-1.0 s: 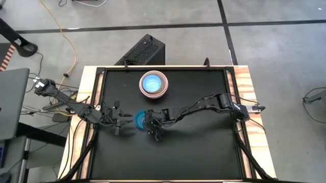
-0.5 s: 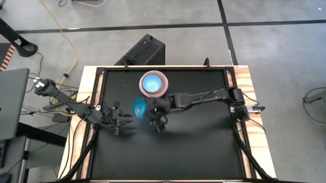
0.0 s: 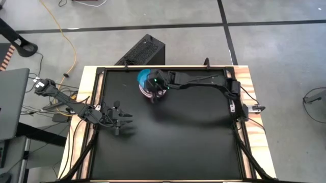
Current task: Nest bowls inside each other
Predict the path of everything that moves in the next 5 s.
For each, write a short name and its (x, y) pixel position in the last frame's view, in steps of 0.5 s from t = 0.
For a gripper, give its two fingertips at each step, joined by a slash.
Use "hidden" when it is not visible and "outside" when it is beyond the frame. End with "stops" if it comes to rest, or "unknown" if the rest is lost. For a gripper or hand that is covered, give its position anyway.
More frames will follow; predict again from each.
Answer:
left gripper: (133, 121)/(133, 115) (133, 121)/(133, 115) (133, 121)/(133, 116) (131, 121)/(131, 115) (128, 119)/(128, 114) (125, 118)/(125, 112) (124, 118)/(125, 112) (125, 119)/(126, 113) (126, 119)/(127, 114) (126, 121)/(127, 116) (125, 123)/(127, 118)
right gripper: (149, 84)/(150, 86) (152, 85)/(153, 88) (153, 87)/(154, 90) (159, 91)/(161, 95) (170, 98)/(171, 103) (181, 105)/(182, 110) (188, 107)/(189, 111) (193, 106)/(193, 109) (198, 105)/(198, 107) stops

